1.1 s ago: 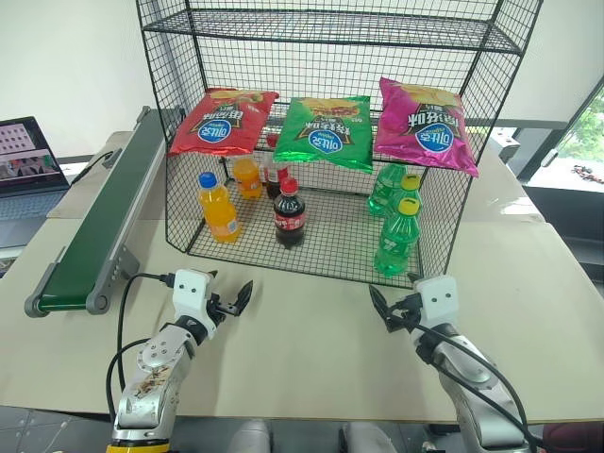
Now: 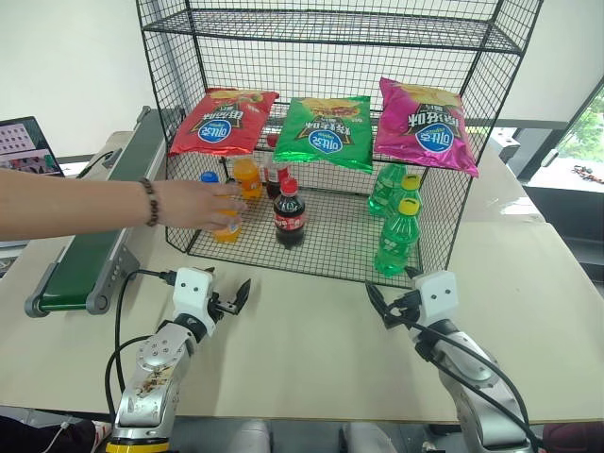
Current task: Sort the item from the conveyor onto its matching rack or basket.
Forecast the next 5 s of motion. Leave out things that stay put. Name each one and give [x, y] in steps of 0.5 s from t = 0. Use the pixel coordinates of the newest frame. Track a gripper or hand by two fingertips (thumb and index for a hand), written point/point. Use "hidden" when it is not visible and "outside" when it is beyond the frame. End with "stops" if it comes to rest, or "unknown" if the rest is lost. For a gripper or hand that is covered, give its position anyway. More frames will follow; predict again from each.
orange soda bottle with blue cap: [220, 209] [193, 172] [157, 131] [131, 111] [118, 130] [101, 154] [80, 183] [55, 220] [38, 250] [86, 239] [187, 210]
left gripper: [213, 268]/[250, 278] [213, 268]/[249, 279] [212, 269]/[249, 279] [175, 263]/[218, 269] [36, 249]/[98, 243] [4, 264]/[60, 250] [3, 251]/[57, 238] [1, 247]/[49, 232] [2, 246]/[42, 228] [53, 235]/[93, 220] [161, 203]/[197, 198]
right gripper: [365, 282]/[405, 267] [363, 282]/[402, 268] [360, 283]/[399, 270] [345, 280]/[379, 260] [292, 271]/[307, 226] [258, 274]/[266, 222] [254, 273]/[260, 218] [251, 274]/[256, 216] [253, 274]/[258, 216] [265, 266]/[277, 216] [279, 247]/[306, 211]
human hand: [219, 186]/[242, 189] [186, 144]/[203, 152] [144, 93]/[157, 109] [64, 79]/[74, 96] outside outside outside outside outside outside outside

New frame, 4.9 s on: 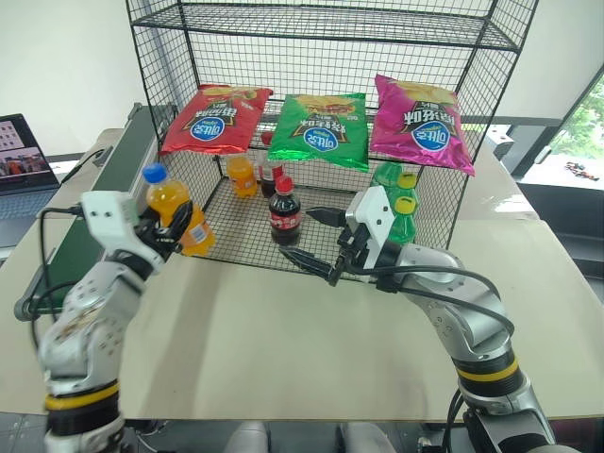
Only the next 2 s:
orange soda bottle with blue cap: [179, 213] [216, 198] [218, 206] stops
red chip bag: [216, 120] [226, 117] stops
left gripper: [153, 206]/[190, 200] [195, 193]/[226, 189] [196, 194]/[231, 192] [197, 234]/[234, 238] [202, 264]/[241, 273]
right gripper: [278, 248]/[305, 211] [279, 244]/[309, 210] [282, 241]/[315, 208] [312, 258]/[346, 233] [334, 271]/[371, 254]

